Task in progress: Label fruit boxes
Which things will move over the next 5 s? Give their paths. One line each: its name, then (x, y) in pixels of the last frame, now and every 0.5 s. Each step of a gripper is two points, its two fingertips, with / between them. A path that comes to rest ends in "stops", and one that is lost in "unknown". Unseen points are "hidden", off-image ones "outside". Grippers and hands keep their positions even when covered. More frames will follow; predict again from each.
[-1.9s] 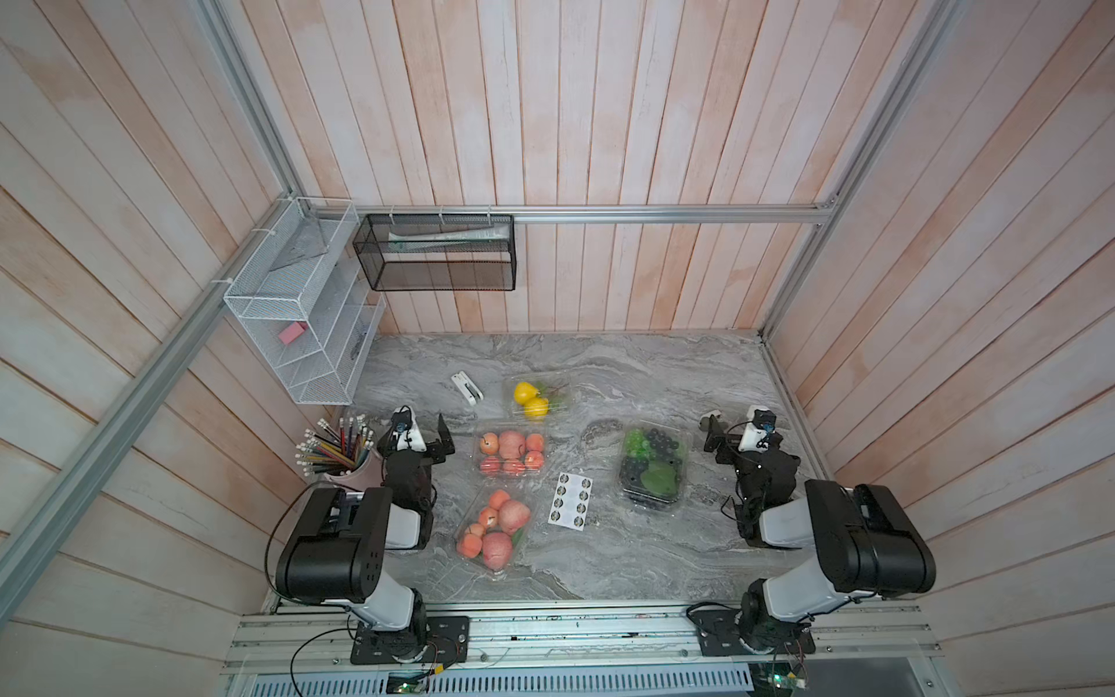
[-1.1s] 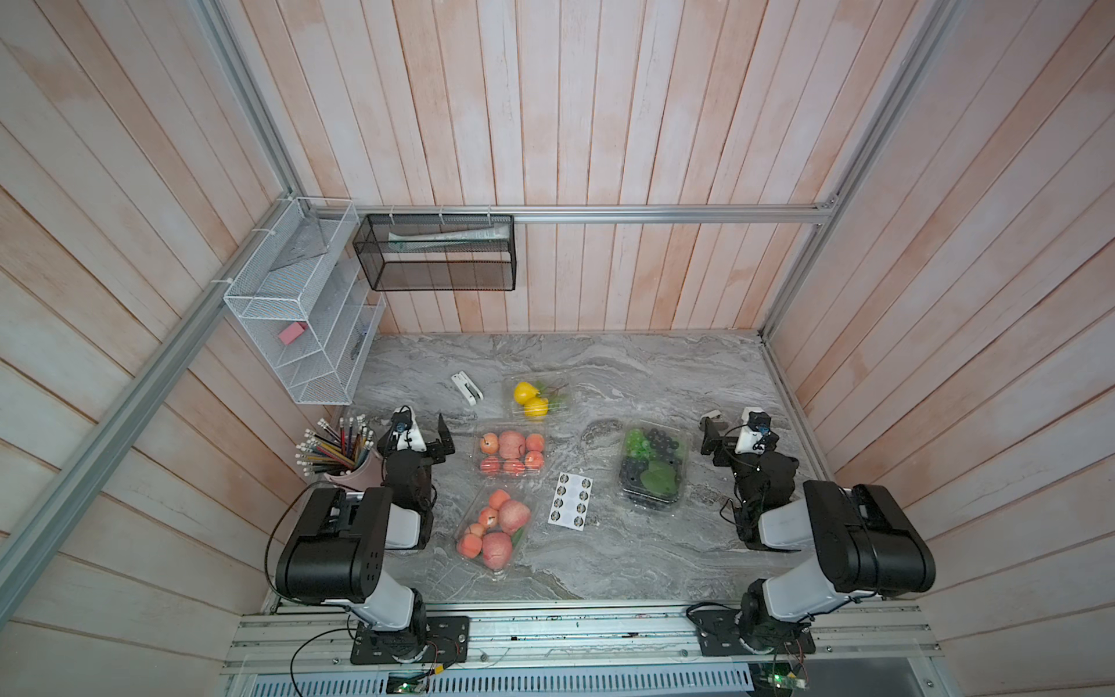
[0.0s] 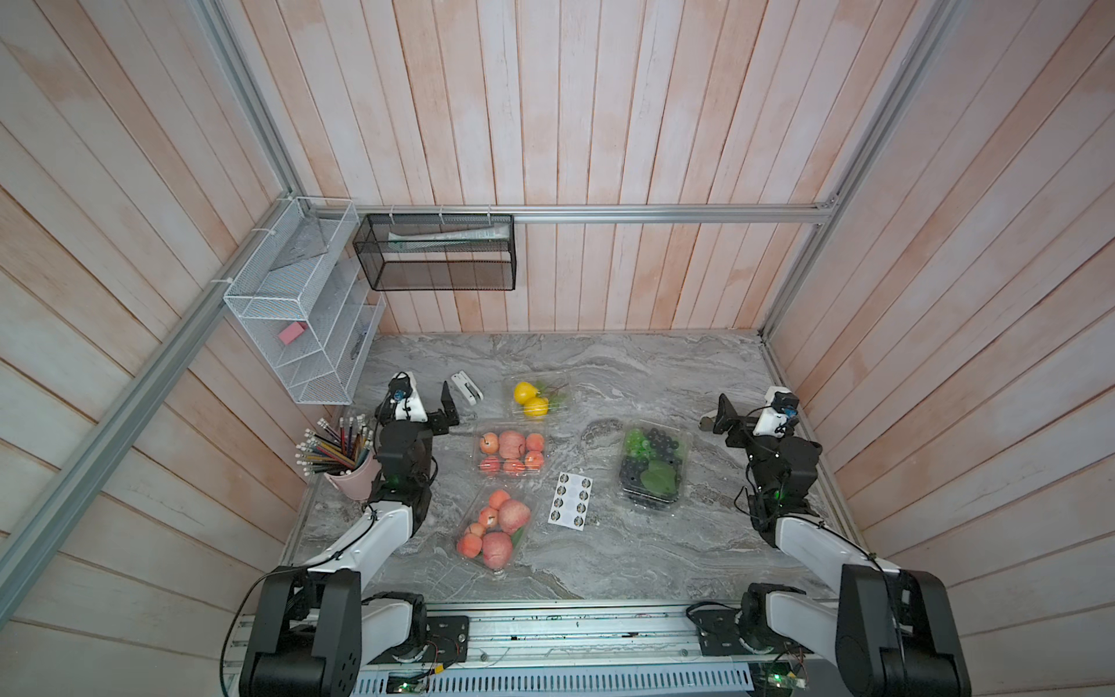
white sticker sheet: (570, 502) (570, 502) (570, 502) (570, 502) (570, 502) (570, 502) (570, 502) (570, 500) (573, 498) (582, 492) (582, 469)
robot's left gripper: (399, 390)/(445, 384) (431, 390)/(472, 382) (437, 409)/(475, 396) (437, 412)/(473, 398) (439, 416)/(475, 402) (440, 421)/(476, 406) (440, 423)/(476, 408) (441, 429)/(477, 414) (445, 429)/(479, 416) (477, 401)/(501, 401) (534, 426)/(538, 439)
robot's right gripper: (723, 396)/(766, 400) (643, 389)/(683, 389) (556, 458)/(593, 461) (549, 491)/(587, 497) (552, 496)/(589, 501) (555, 498)/(589, 500) (560, 499)/(588, 500) (560, 498)/(578, 498) (569, 497)/(575, 497) (583, 490)/(588, 490) (581, 464)/(585, 462)

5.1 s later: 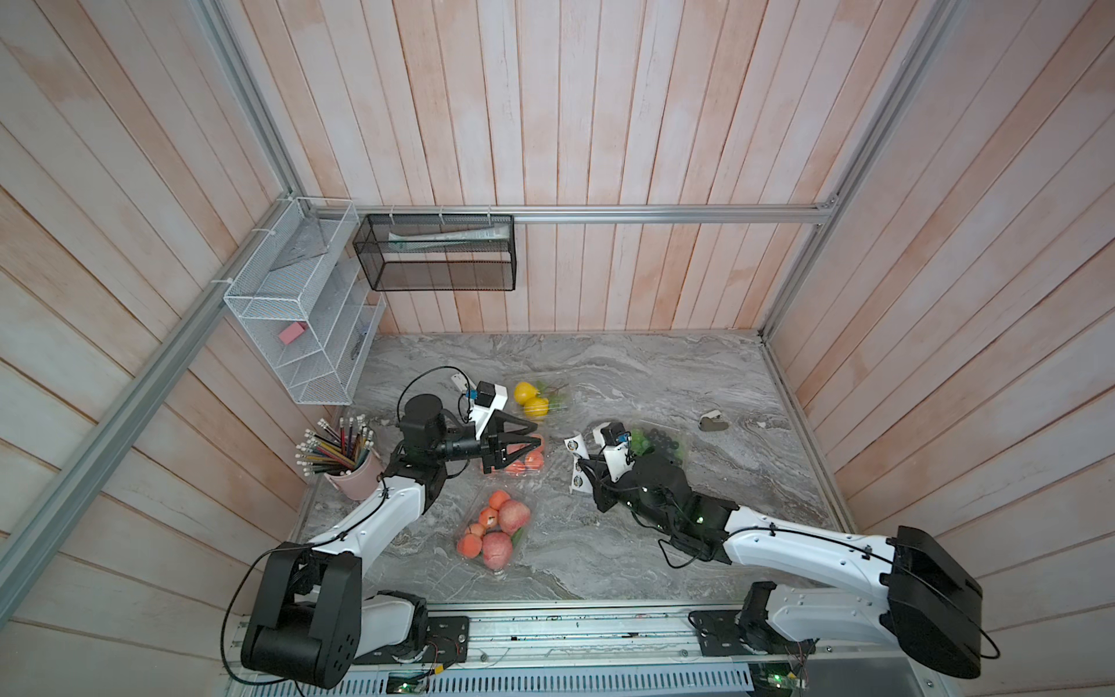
robot's left gripper: (537, 427)/(540, 441) (554, 438)/(553, 458) (558, 447)/(557, 455) (557, 449)/(557, 451) (557, 449)/(557, 449) (565, 465)/(565, 465) stops
robot's right gripper: (580, 460)/(584, 458) (573, 454)/(577, 450) (568, 458)/(571, 453) (568, 458)/(571, 454) (591, 452)/(606, 431) (584, 469)/(588, 443) (578, 483)/(578, 463) (576, 478)/(576, 478) stops

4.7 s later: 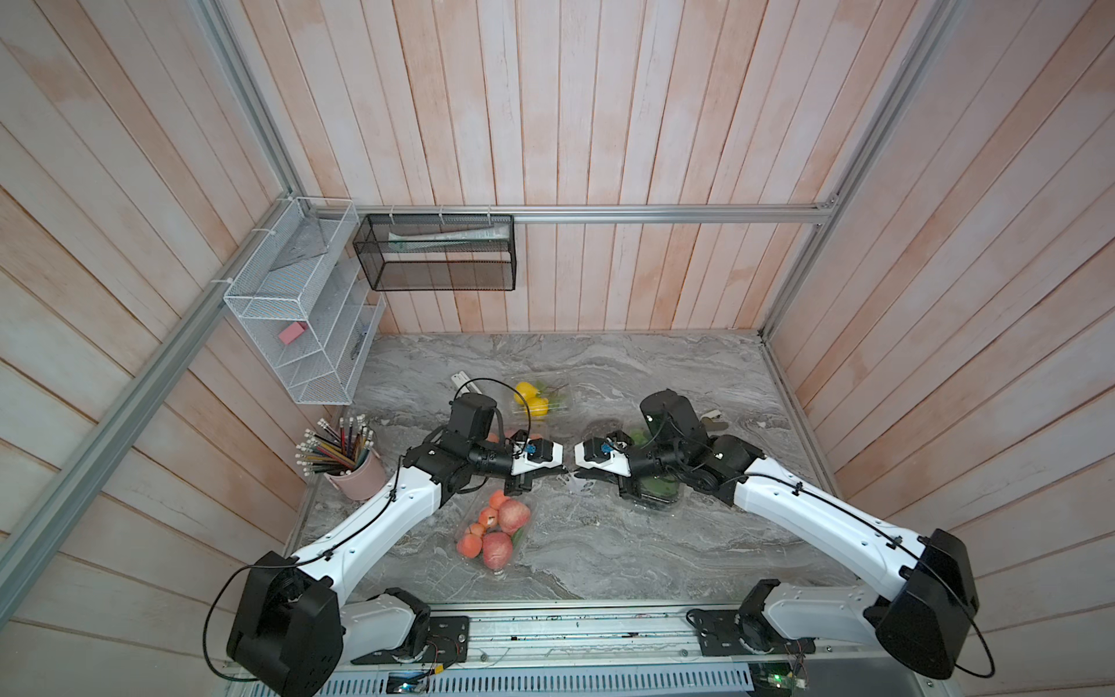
robot's right gripper: (576, 475)/(576, 475) (574, 473)/(574, 473) (580, 469)/(580, 469) (583, 468)/(583, 468) (582, 469)/(582, 469) (580, 469)/(580, 469) (579, 471)/(579, 465) (605, 466)/(610, 446) (590, 468)/(594, 452) (582, 467)/(585, 452) (580, 468)/(582, 456)

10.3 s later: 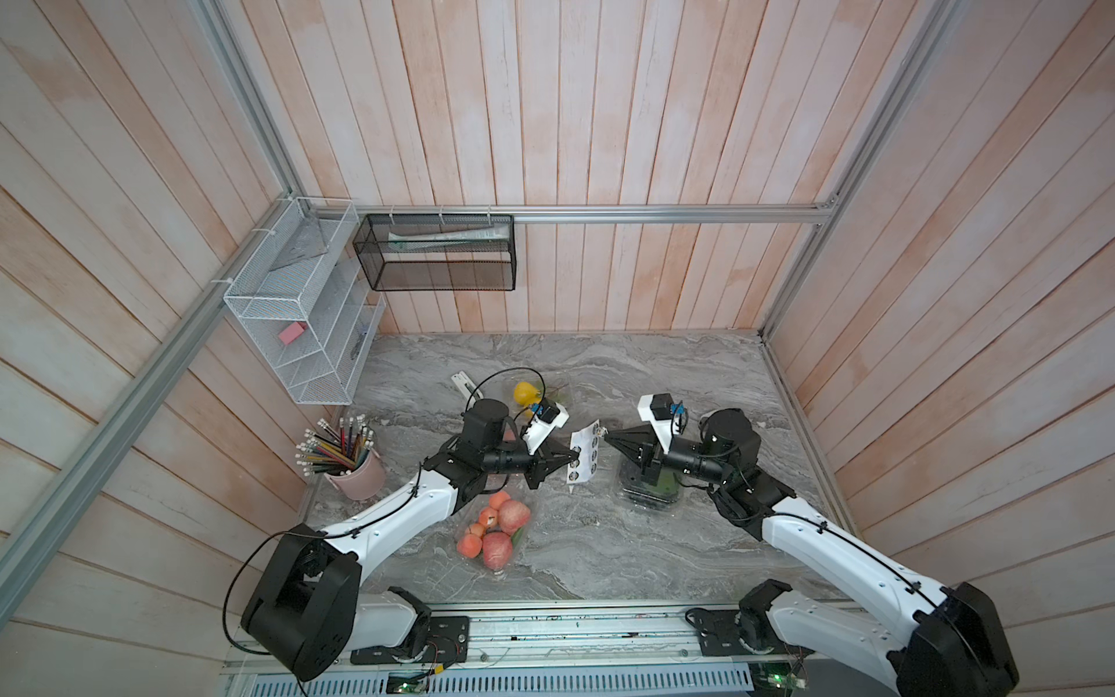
white sticker sheet: (584, 453) (578, 483) (574, 485) (569, 486) stops
small round sticker: (603, 432) (624, 420) (628, 423) (634, 426) (642, 432) (648, 442) (653, 453) stops
robot's left gripper: (577, 456)/(577, 456) (575, 481)/(575, 481) (573, 489)/(573, 489) (564, 482)/(567, 483) (553, 475)/(564, 477) (584, 430)/(591, 433) (628, 426)/(632, 428) (649, 445)/(651, 446) (655, 451)/(656, 452) stops
robot's right gripper: (605, 436)/(605, 436) (627, 423)/(627, 423) (632, 428)/(632, 428) (637, 429)/(637, 429) (646, 435)/(646, 435) (649, 450)/(649, 450) (655, 457)/(655, 457) stops

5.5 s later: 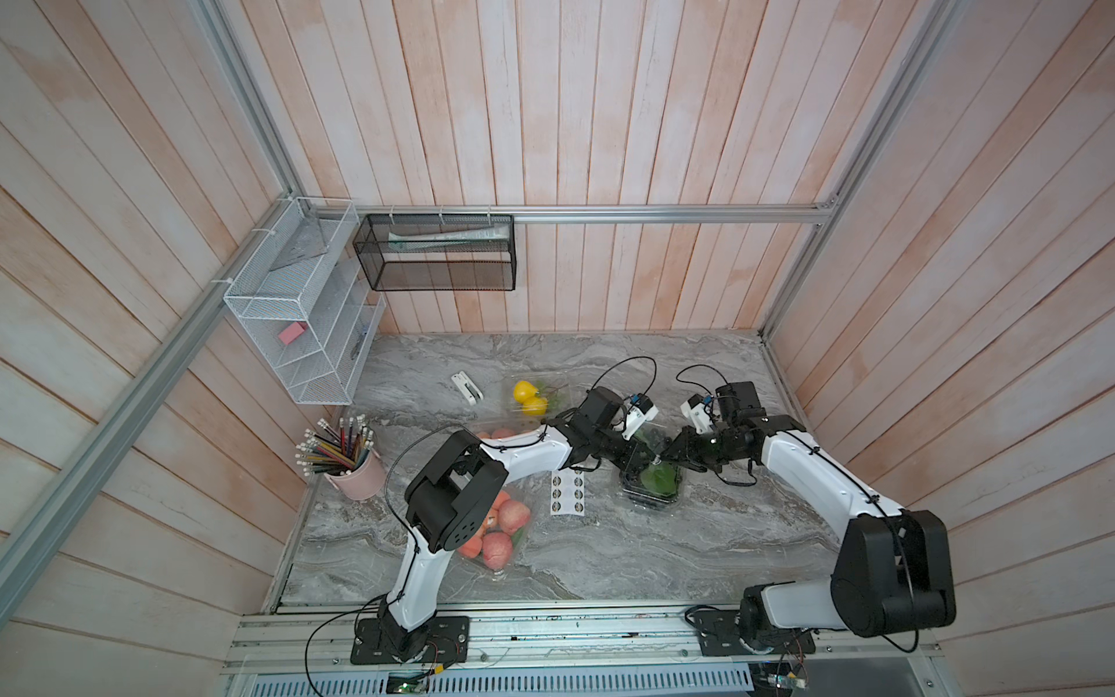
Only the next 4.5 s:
robot's left gripper: (653, 457)/(653, 458) (650, 453)/(651, 453) (644, 449)/(645, 449) (643, 449)/(644, 450) (644, 449)/(644, 449) (643, 449)/(644, 450) (611, 434)/(617, 436) (524, 415)/(536, 415) (503, 411)/(513, 409) (503, 416)/(513, 414)
robot's right gripper: (662, 457)/(666, 459) (661, 450)/(661, 450) (656, 459)/(656, 459) (661, 462)/(661, 462) (661, 455)/(661, 455) (660, 462)/(660, 462) (655, 445)/(664, 447) (572, 453)/(603, 457) (554, 480)/(587, 482) (552, 488)/(590, 488)

